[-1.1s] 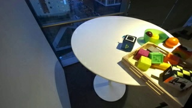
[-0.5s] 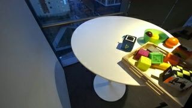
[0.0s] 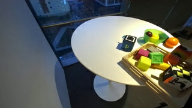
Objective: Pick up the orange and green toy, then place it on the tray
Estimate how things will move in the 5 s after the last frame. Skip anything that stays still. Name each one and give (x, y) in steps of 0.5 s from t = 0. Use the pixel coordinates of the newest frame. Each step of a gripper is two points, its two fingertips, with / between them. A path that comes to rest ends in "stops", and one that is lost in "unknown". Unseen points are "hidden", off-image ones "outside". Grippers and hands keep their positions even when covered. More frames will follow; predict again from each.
orange and green soft toy cube: (183, 53) (183, 53) (183, 53) (183, 53) (183, 53) (183, 53) (183, 53) (184, 52) (184, 48) (180, 43) (176, 40)
black robot gripper: outside outside outside outside outside outside (181, 53)/(185, 48) (184, 52)/(187, 48) (187, 48)/(189, 44) (183, 44)/(185, 40) (177, 41)/(180, 37)

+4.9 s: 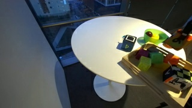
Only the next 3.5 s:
orange and green soft toy cube: (178, 40) (171, 41) (167, 45) (167, 46) stops
black robot gripper: (180, 41)/(182, 37) (171, 41)/(174, 37) (167, 44)/(170, 40) (166, 43)/(172, 40) (169, 42)/(175, 37) (179, 39)/(184, 36) outside outside

